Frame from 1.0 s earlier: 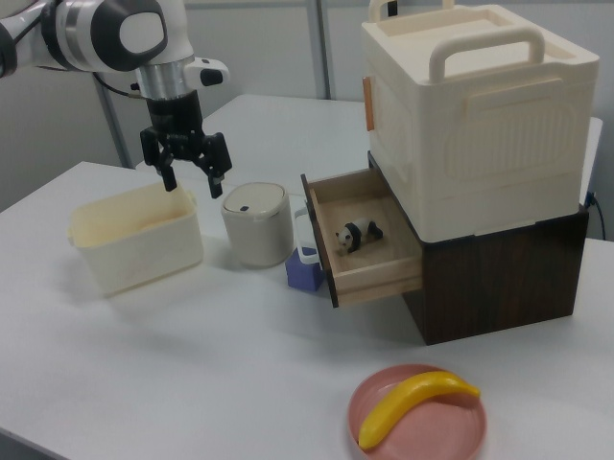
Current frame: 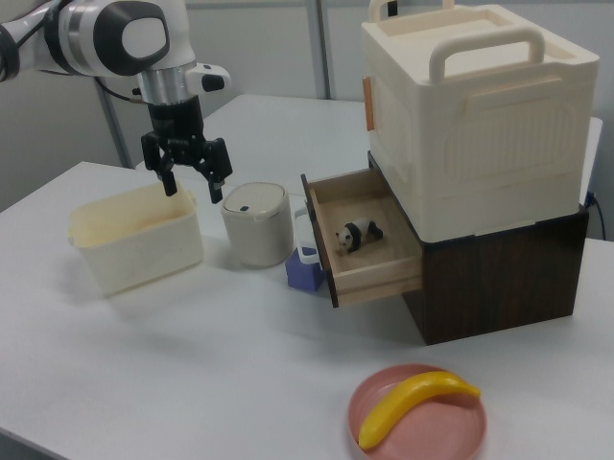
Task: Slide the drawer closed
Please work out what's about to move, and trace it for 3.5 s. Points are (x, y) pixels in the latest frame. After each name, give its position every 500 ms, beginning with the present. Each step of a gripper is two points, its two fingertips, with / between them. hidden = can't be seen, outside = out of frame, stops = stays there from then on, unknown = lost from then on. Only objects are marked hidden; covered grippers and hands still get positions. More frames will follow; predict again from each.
wooden drawer with white handle: (366, 236) (366, 236) (374, 234) (392, 231) (409, 227) (420, 225) (430, 223) (436, 221)
toy panda: (359, 235) (359, 235) (366, 233) (383, 230) (399, 227) hidden hidden hidden
black robot gripper: (172, 195)/(217, 201) (184, 205)/(204, 209) (216, 216)/(222, 218) (272, 228)/(278, 229) (328, 239)/(334, 240) (313, 229)/(319, 230) (291, 217)/(296, 218) (275, 209)/(281, 210)

